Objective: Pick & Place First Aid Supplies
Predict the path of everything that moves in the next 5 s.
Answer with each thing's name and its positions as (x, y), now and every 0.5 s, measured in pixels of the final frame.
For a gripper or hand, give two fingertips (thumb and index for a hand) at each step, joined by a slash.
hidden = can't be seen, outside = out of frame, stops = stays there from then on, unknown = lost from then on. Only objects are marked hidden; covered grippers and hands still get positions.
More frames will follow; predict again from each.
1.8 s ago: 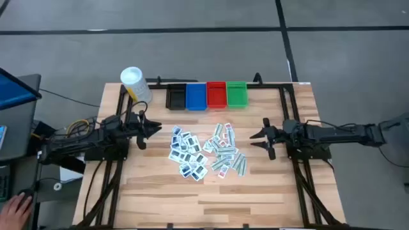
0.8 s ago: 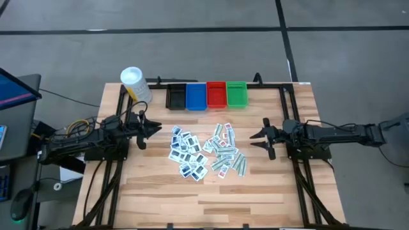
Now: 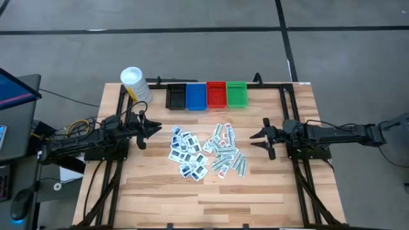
robot's left gripper: (161, 124)/(162, 127) (161, 123)/(161, 126) (161, 124)/(161, 127) (170, 141)/(169, 144) (174, 137)/(174, 140) (174, 137)/(174, 141) (173, 134)/(173, 138) (171, 118)/(172, 122) (175, 123)/(175, 127) stops
robot's right gripper: (250, 143)/(250, 138) (251, 145)/(250, 140) (250, 141)/(249, 135) (250, 128)/(250, 122) (252, 120)/(253, 115) (255, 111)/(257, 108) (250, 128)/(250, 123) (238, 126)/(239, 121) (229, 132)/(228, 127) (229, 130)/(228, 125) (228, 134)/(227, 129)

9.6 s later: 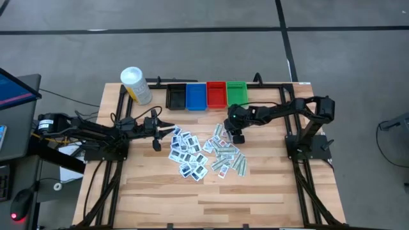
long wrapped adhesive bandage: (230, 136) (229, 134) (228, 131) (225, 123) (219, 106) (214, 92) (210, 85) (214, 92) (214, 95) stops
hand on the right: outside outside outside outside outside outside (240, 223)/(236, 211) (235, 220)/(233, 209) stops
robot's right gripper: (228, 133)/(227, 129) (228, 132)/(228, 130) (228, 127)/(228, 127) (228, 117)/(228, 117) (223, 100)/(223, 100) (219, 81)/(219, 81) (213, 79)/(213, 79) (216, 85)/(216, 85) (216, 89)/(216, 89) (217, 92)/(217, 92) (216, 94)/(216, 93)

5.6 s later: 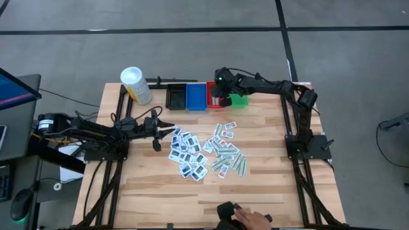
robot's right gripper: (217, 90)/(216, 85) (216, 103)/(215, 99) (221, 121)/(220, 117) (217, 124)/(215, 120) (216, 127)/(215, 123) (217, 126)/(216, 121) (217, 124)/(216, 119) (218, 125)/(217, 121) (218, 126)/(217, 122) (218, 123)/(217, 123) (220, 119)/(219, 119)

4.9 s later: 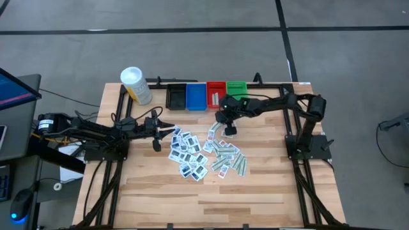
long wrapped adhesive bandage: (217, 125) (219, 118) (217, 99) (217, 95) (216, 96) (216, 97) stops
robot's right gripper: (219, 120)/(219, 119) (223, 110)/(223, 110) (221, 90)/(221, 90) (219, 87)/(219, 87) (219, 94)/(219, 94) (218, 95)/(218, 94) (219, 95)/(218, 92) (222, 97)/(222, 93) (221, 125)/(220, 121) (221, 145)/(219, 141) (221, 149)/(218, 146)

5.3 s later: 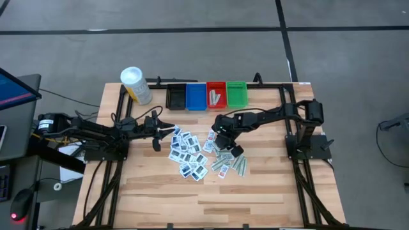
long wrapped adhesive bandage: (226, 150) (226, 150) (226, 150) (226, 150) (226, 149) (223, 145) (215, 127) (214, 106) (217, 86) (217, 85) (216, 83)
robot's right gripper: (221, 149)/(218, 146) (220, 149)/(218, 146) (221, 150)/(219, 147) (221, 149)/(220, 148) (220, 148)/(220, 148) (217, 142)/(217, 142) (210, 120)/(210, 120) (212, 96)/(212, 96) (219, 81)/(219, 81) stops

